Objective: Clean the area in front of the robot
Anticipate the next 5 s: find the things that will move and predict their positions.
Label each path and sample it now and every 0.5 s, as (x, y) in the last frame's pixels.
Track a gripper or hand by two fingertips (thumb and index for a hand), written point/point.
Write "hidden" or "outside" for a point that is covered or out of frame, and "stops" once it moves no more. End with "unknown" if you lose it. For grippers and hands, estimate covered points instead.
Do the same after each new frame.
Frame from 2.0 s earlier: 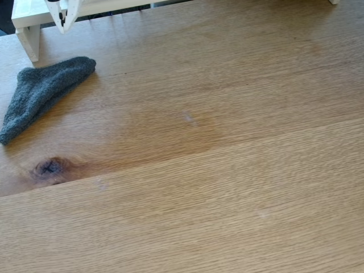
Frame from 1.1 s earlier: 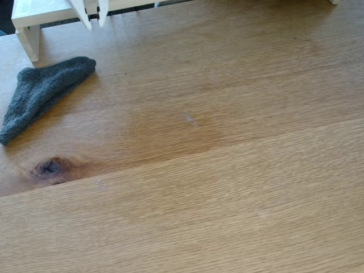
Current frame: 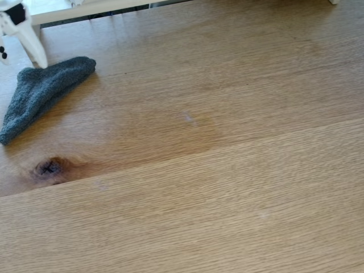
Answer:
dark gray cloth: (43, 93) (43, 93) (43, 93) (43, 93) (43, 93) (42, 95) (41, 96) (77, 82) (154, 71) (187, 100) (189, 142)
white robot gripper: (6, 73)/(45, 68) (13, 91)/(42, 82) (9, 78)/(12, 77) (8, 53)/(14, 52) (11, 48)/(20, 46) (20, 72)/(31, 69) (28, 96)/(42, 93) (65, 82)/(78, 78) (142, 66)/(155, 60) (179, 99)/(191, 89) (178, 145)/(191, 134)
human hand: outside (257, 0)/(249, 6) outside outside outside outside (264, 16)/(257, 28) outside outside outside outside

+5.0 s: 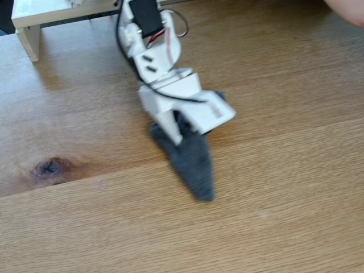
dark gray cloth: (189, 142) (173, 116) (189, 102) (139, 130) (125, 146) (111, 162) (97, 177) (71, 179) (45, 181) (29, 144) (27, 80)
white robot gripper: (178, 145)/(191, 134) (163, 109)/(176, 101) (178, 105)/(191, 94) (124, 128)/(138, 122) (110, 143)/(125, 138) (96, 158)/(111, 155) (81, 172)/(97, 171) (56, 176)/(71, 176) (30, 181)/(46, 180) (13, 145)/(28, 144) (11, 81)/(25, 79)

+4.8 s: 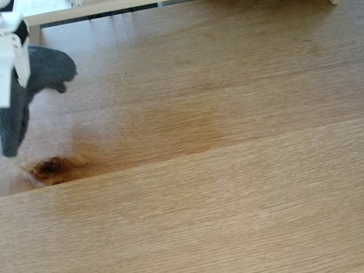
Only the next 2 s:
dark gray cloth: (27, 86) (26, 71) (31, 85) stops
white robot gripper: (10, 88)/(24, 87) (13, 69)/(27, 67) (5, 83)/(42, 81) (81, 72)/(86, 72) (88, 44)/(91, 43)

